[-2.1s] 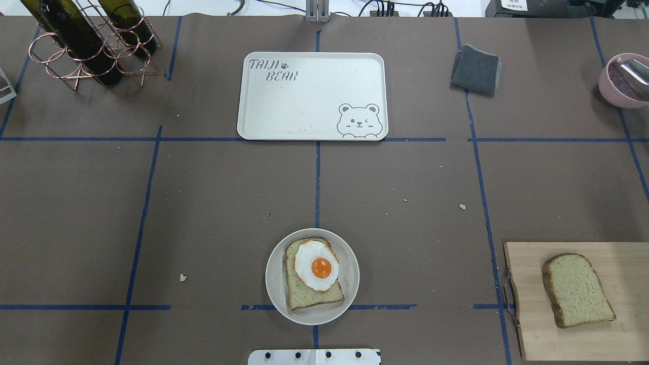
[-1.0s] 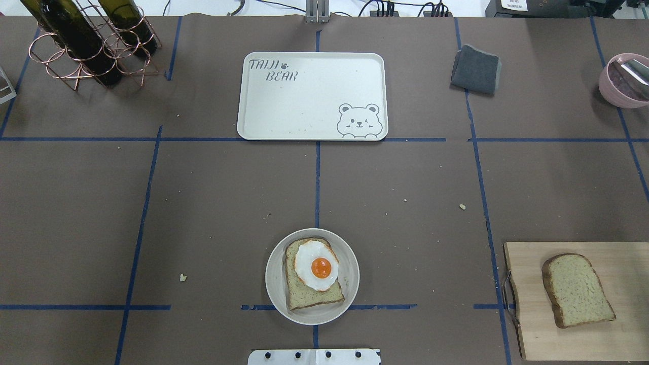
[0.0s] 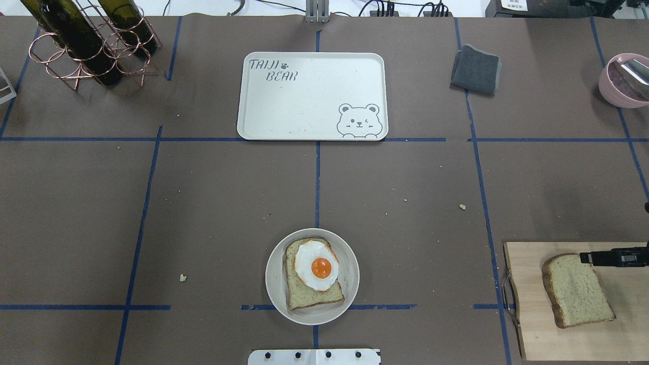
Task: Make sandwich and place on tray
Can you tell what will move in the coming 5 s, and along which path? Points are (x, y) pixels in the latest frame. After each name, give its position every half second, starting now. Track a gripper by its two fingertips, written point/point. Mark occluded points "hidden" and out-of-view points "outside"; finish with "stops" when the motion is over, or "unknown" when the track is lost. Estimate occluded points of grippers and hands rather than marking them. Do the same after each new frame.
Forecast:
plain bread slice: (577, 291) (577, 291) (576, 291) (568, 291) (548, 288) (492, 283) (403, 275) (330, 271) (314, 274) stops
robot's right gripper: (576, 258)/(603, 257) (571, 268)/(594, 266) (571, 274)/(589, 272) (579, 274)/(581, 274) (568, 272)/(569, 272) (532, 261)/(533, 261) (439, 242)/(440, 242) (346, 255)/(348, 255) (331, 259)/(332, 259) (335, 249)/(348, 249) (377, 209)/(414, 210)

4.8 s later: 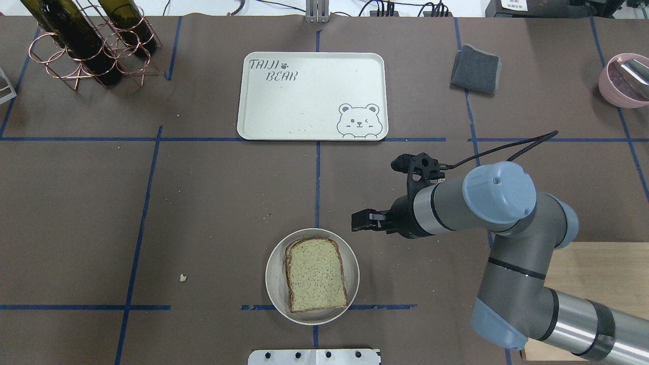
plain bread slice: (316, 275) (316, 275) (316, 275) (316, 275) (316, 275) (316, 275) (316, 275) (317, 274) (318, 273) (322, 262) (319, 191)
round white plate: (312, 277) (312, 277) (312, 277) (312, 277) (312, 277) (312, 277) (312, 277) (313, 276) (314, 275) (317, 263) (314, 192)
egg-topped bread slice: (312, 275) (312, 275) (312, 275) (312, 275) (312, 275) (312, 275) (312, 275) (313, 274) (315, 273) (318, 262) (315, 191)
robot's left gripper: outside outside outside outside outside/(9, 95) (122, 156)/(155, 165) (212, 226)/(243, 223) (256, 265)/(273, 262) (264, 278)/(277, 275) (272, 273)/(274, 273) (269, 202)/(270, 202)
robot's right gripper: (351, 229)/(379, 231) (420, 191)/(459, 188) (562, 177)/(597, 162) outside outside outside outside outside stops

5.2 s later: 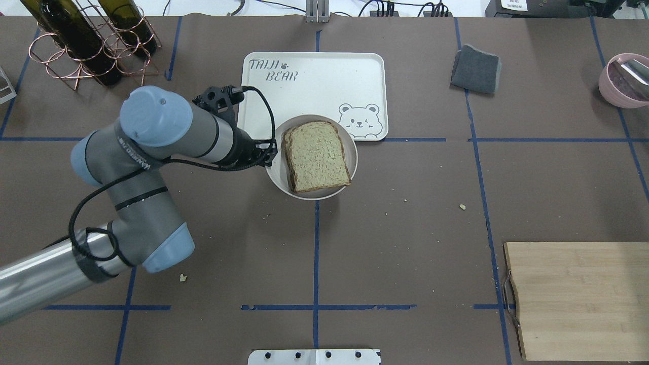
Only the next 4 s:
plain bread slice: (316, 157) (321, 106) (322, 100) (322, 95) stops
round white plate: (311, 157) (315, 106) (316, 101) (317, 96) stops
egg-topped bread slice: (313, 157) (318, 107) (318, 101) (319, 96) stops
robot's left gripper: (268, 163)/(269, 162) (276, 106)/(277, 105) (280, 98)/(282, 98) (265, 87)/(285, 85) (201, 89)/(237, 91) (89, 107)/(129, 120) outside outside outside

